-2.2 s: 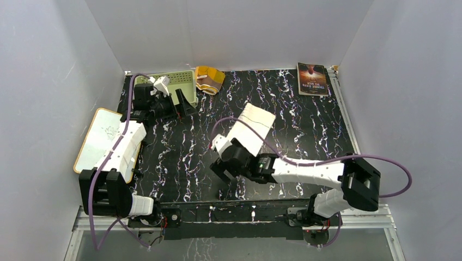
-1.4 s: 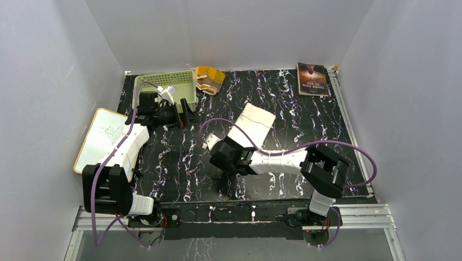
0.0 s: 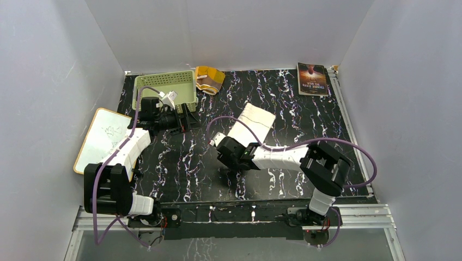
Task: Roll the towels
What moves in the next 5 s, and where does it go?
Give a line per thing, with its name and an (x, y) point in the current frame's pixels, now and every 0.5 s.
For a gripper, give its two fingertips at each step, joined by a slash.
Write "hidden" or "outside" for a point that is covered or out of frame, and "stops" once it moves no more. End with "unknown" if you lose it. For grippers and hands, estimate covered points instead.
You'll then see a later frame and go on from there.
white towel: (248, 133) (248, 133) (246, 137) (236, 152) (237, 152) (238, 151) (238, 151) (238, 151) (236, 148) stops
robot's left gripper: (189, 129)/(202, 125) (188, 131)/(201, 127) (187, 132)/(200, 129) (186, 139)/(200, 136) (191, 139)/(202, 137) (213, 145)/(213, 145) (228, 159)/(228, 159) (226, 154)/(226, 154) stops
robot's right gripper: (235, 164)/(242, 155) (234, 160)/(241, 151) (236, 157)/(237, 156) (224, 174)/(225, 173) (224, 167)/(225, 167) (230, 167)/(231, 167) (229, 166)/(230, 166) (229, 165)/(231, 166) (228, 158)/(235, 158) (228, 144)/(229, 143) (224, 162)/(225, 161)

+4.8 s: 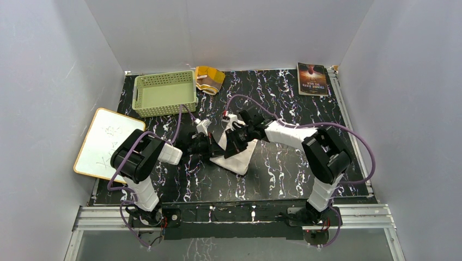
white towel: (235, 147) (233, 146) (233, 146) (233, 144) (232, 141) (230, 140) (230, 139) (230, 139) (225, 140) (216, 151) (209, 158)
robot's left gripper: (225, 152)/(226, 152) (225, 151)/(226, 151) (222, 150)/(225, 149) (222, 156)/(223, 156) (222, 155)/(222, 155) (222, 156)/(223, 156) (221, 157)/(222, 157) (220, 158)/(221, 158) (206, 143)/(210, 141) (187, 138)/(195, 135) (183, 143)/(193, 141)
robot's right gripper: (224, 157)/(225, 156) (231, 170)/(231, 170) (233, 171)/(233, 171) (232, 170)/(233, 170) (228, 160)/(236, 157) (227, 167)/(234, 151) (229, 169)/(229, 156) (228, 163)/(227, 156) (225, 161)/(225, 158) (204, 170)/(206, 169) (193, 164)/(193, 163)

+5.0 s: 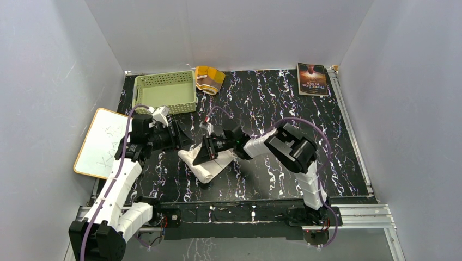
robot's left gripper: (183, 143)/(193, 141) (192, 153)/(199, 150) (193, 150)/(200, 145) (192, 150)/(198, 146) (193, 149)/(199, 145) (193, 148)/(199, 144) (191, 149)/(197, 145) (188, 150)/(196, 143) (194, 127)/(203, 124) (216, 138)/(220, 135) (215, 141)/(220, 137)
robot's right gripper: (193, 163)/(194, 163) (196, 158)/(196, 159) (196, 157)/(198, 156) (200, 154)/(203, 153) (206, 164)/(213, 161) (198, 168)/(207, 164) (199, 171)/(201, 171) (212, 166)/(213, 166) (227, 168)/(227, 167) (231, 171)/(231, 170) (233, 169)/(234, 168)

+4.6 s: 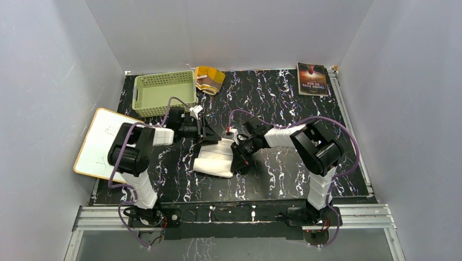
white towel: (216, 157) (215, 151) (214, 146) (213, 146) (212, 146) (211, 145) (210, 145) (209, 145) (209, 145) (209, 147) (210, 149)
robot's left gripper: (218, 142)/(221, 139) (213, 137)/(218, 133) (207, 130)/(214, 125) (208, 127)/(209, 127) (210, 149)/(210, 149) (209, 149)/(210, 148) (207, 149)/(207, 149) (207, 149)/(207, 149) (207, 149)/(207, 149) (197, 144)/(202, 140) (180, 137)/(189, 131)
robot's right gripper: (231, 171)/(231, 170) (233, 167)/(233, 166) (230, 162)/(230, 161) (228, 161)/(229, 160) (228, 161)/(229, 160) (232, 153)/(234, 151) (226, 125)/(242, 112) (216, 163)/(219, 144) (212, 162)/(212, 146) (210, 159)/(211, 154) (209, 165)/(211, 161)

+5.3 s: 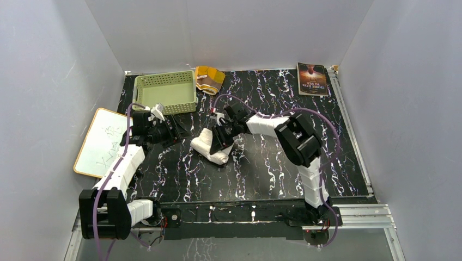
white towel: (212, 146) (213, 144) (212, 144) (215, 136) (212, 138) (213, 138) (214, 139) (216, 139) (219, 133) (222, 128) (223, 129)
robot's left gripper: (181, 140)/(190, 134) (195, 136)/(198, 133) (207, 134)/(208, 131) (211, 129)/(213, 127) (211, 129)/(214, 127) (213, 129)/(216, 128) (213, 129)/(216, 128) (213, 129)/(216, 128) (190, 102)/(201, 97) (198, 140)/(209, 134) (209, 136)/(218, 127)
robot's right gripper: (210, 154)/(213, 153) (212, 149)/(214, 150) (211, 148)/(215, 150) (212, 140)/(227, 134) (215, 151)/(221, 129) (213, 143)/(216, 120) (214, 156)/(213, 135) (219, 153)/(222, 134) (217, 144)/(221, 130) (222, 131)/(227, 130) (219, 133)/(223, 133)

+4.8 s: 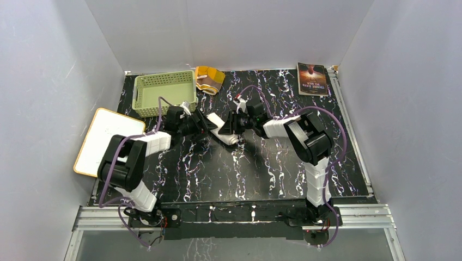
white towel: (222, 129) (223, 129) (223, 127) (220, 112) (190, 82) (186, 84) (187, 89) stops
robot's left gripper: (207, 134)/(217, 126) (214, 132)/(220, 125) (219, 127)/(222, 124) (220, 108)/(222, 108) (189, 73)/(191, 72) (186, 86)/(186, 84) (186, 88)/(187, 86) (183, 96)/(192, 88) (167, 83)/(182, 78) (158, 84)/(176, 78) (161, 100)/(178, 94)
robot's right gripper: (219, 132)/(223, 132) (219, 133)/(223, 133) (217, 133)/(222, 133) (230, 121)/(239, 120) (241, 118)/(251, 115) (241, 127)/(251, 123) (242, 132)/(252, 127) (241, 133)/(251, 128) (236, 112)/(251, 107) (208, 86)/(224, 82) (210, 96)/(218, 90)

